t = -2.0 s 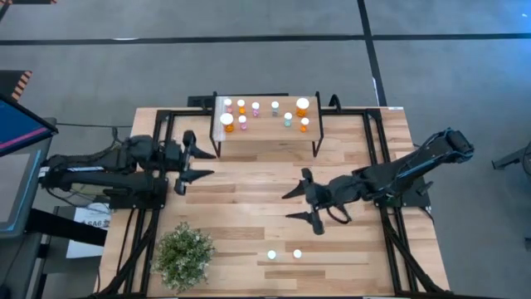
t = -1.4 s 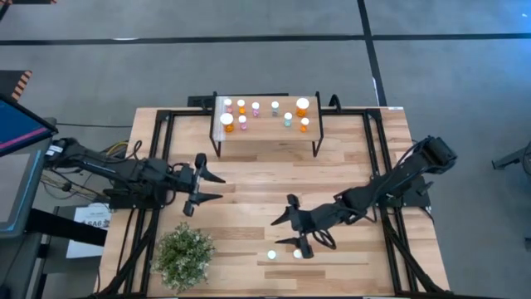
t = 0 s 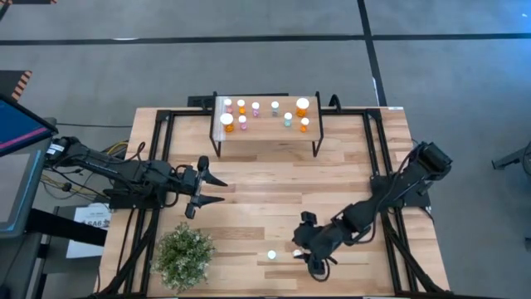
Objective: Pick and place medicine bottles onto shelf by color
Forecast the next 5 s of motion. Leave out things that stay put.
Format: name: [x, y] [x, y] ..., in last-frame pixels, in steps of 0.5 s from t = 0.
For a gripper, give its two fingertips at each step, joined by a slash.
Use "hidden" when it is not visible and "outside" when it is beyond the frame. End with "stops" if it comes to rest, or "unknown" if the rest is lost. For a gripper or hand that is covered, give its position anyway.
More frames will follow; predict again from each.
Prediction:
small orange medicine bottle: [297, 253] [297, 253] [297, 253] [297, 253] [297, 253] [297, 253] hidden hidden [263, 136] [258, 126] [261, 123]
robot's right gripper: [294, 257]/[293, 240] [299, 259]/[299, 242] [298, 260]/[297, 243] [296, 262]/[296, 245] [297, 262]/[297, 246] [296, 258]/[297, 248] [289, 253]/[289, 244] [275, 195]/[275, 187] [262, 138]/[264, 130] [257, 128]/[259, 121] [260, 126]/[263, 119]

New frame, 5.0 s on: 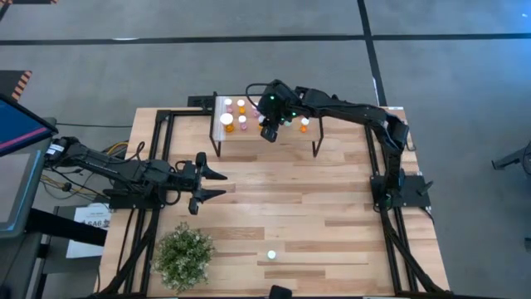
robot's right gripper: [260, 126]/[263, 119] [259, 127]/[264, 117] [267, 124]/[272, 113] [273, 177]/[273, 163] [277, 216]/[275, 201] [281, 224]/[279, 209] [283, 229]/[280, 214] [280, 249]/[276, 234] [273, 258]/[269, 243] [273, 263]/[269, 248] [273, 262]/[269, 248]

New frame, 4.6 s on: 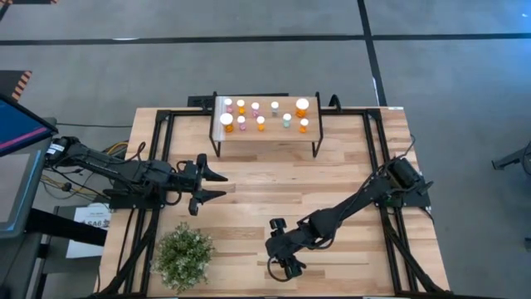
small teal medicine bottle: hidden hidden hidden hidden hidden hidden hidden [270, 201] [271, 147] [271, 130] [275, 124]
robot's right gripper: [273, 263]/[269, 248] [273, 262]/[269, 248] [273, 261]/[270, 247] [273, 262]/[271, 247] [273, 260]/[271, 249] [272, 259]/[271, 250] [274, 257]/[272, 249] [272, 223]/[270, 215] [272, 146]/[273, 139] [270, 130]/[272, 124] [274, 123]/[277, 117]

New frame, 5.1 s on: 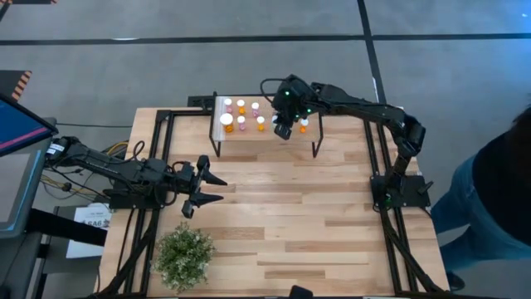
robot's left gripper: [227, 185]/[224, 197] [227, 185]/[224, 197] [227, 185]/[224, 197] [204, 173]/[201, 186] [199, 174]/[197, 182] [198, 180]/[197, 183] [204, 192]/[204, 192] stops
robot's right gripper: [275, 123]/[277, 117] [274, 125]/[278, 115] [278, 121]/[283, 111] [290, 150]/[291, 137] [305, 170]/[305, 157] [311, 182]/[311, 173] [317, 185]/[317, 185] [319, 185]/[319, 185] [327, 184]/[327, 184] stops

